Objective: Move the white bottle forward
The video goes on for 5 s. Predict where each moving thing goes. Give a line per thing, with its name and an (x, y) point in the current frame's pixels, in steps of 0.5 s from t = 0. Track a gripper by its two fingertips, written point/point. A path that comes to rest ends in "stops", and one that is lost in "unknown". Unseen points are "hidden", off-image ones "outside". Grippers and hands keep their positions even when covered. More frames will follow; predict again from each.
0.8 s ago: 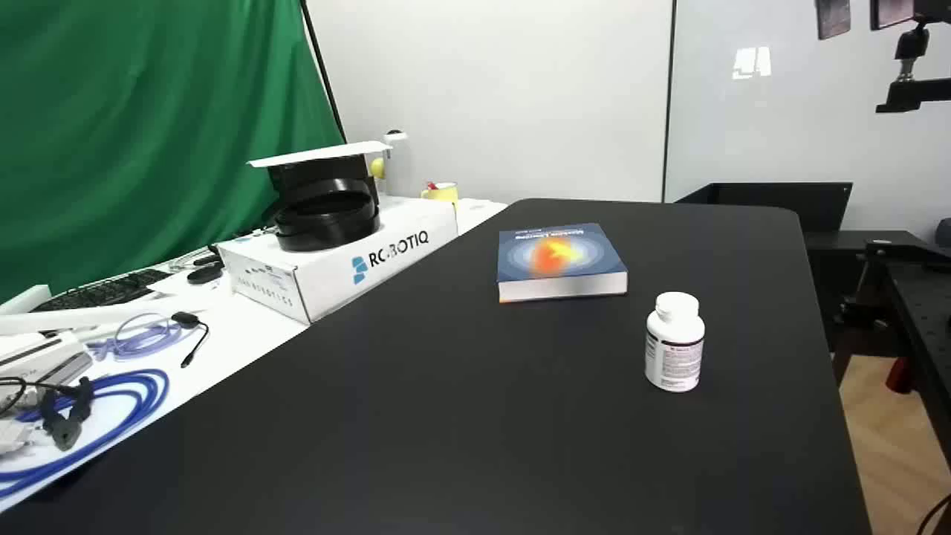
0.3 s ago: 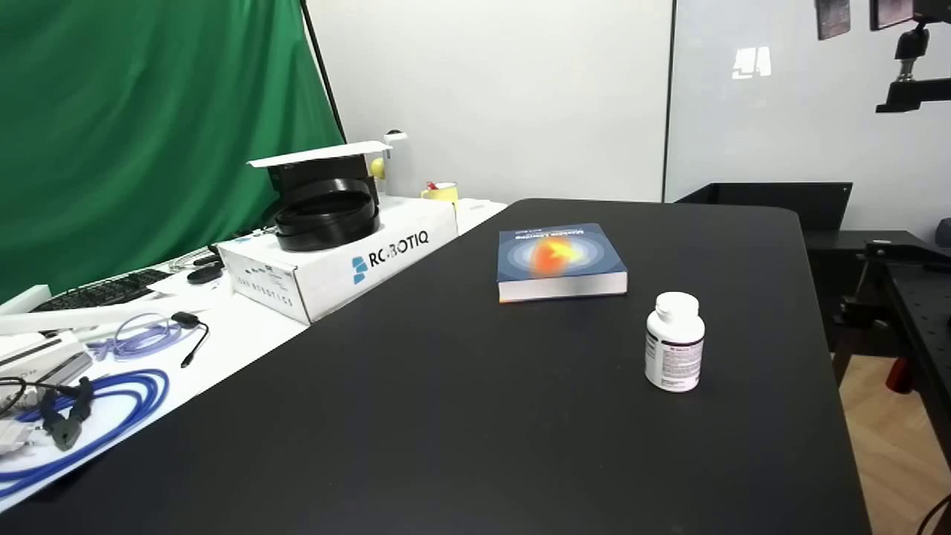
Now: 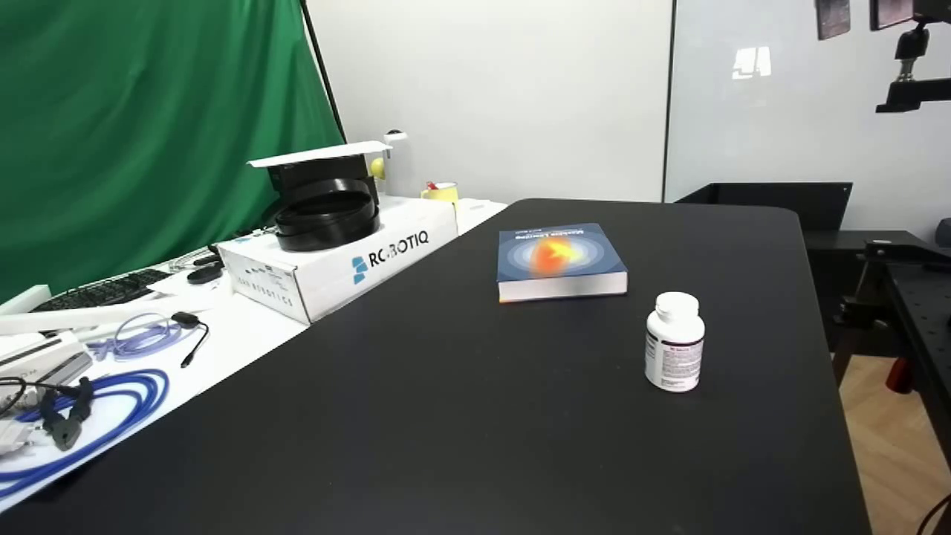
gripper: (833, 34)/(887, 25) (777, 73)/(817, 76) (716, 153)/(742, 175) (714, 168)/(741, 192) (697, 183)/(721, 210) (687, 244)/(709, 280) (687, 287)/(713, 330) (665, 294)/(688, 338) (661, 294)/(683, 340) (664, 294)/(684, 339) (671, 306)/(683, 334)

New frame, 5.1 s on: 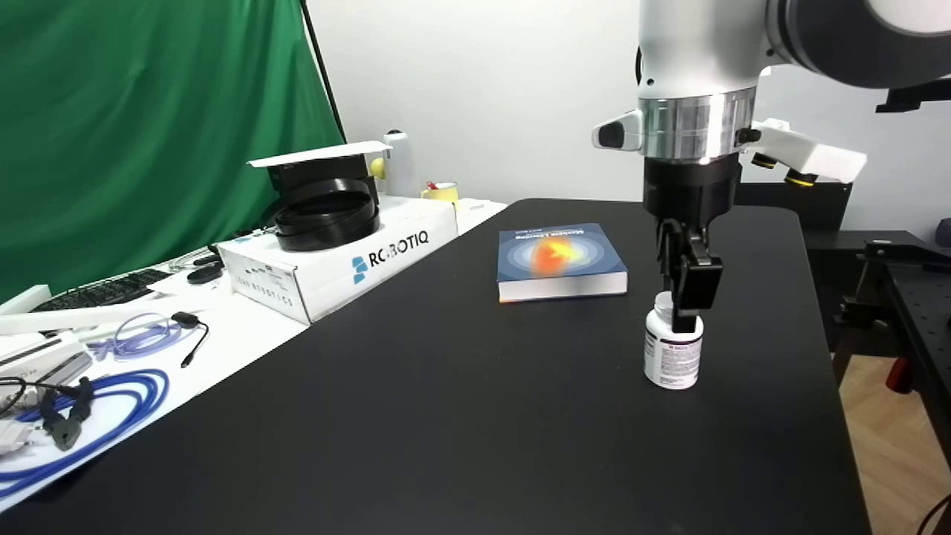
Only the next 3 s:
white pill bottle: (673, 340) (680, 336) (646, 314) (575, 298) (512, 293) (486, 296) (460, 299)
gripper: (671, 305)/(682, 330) (676, 302)/(687, 323) (643, 278)/(650, 298) (573, 266)/(575, 283) (503, 266)/(500, 283) (462, 277)/(456, 293) (451, 272)/(439, 293)

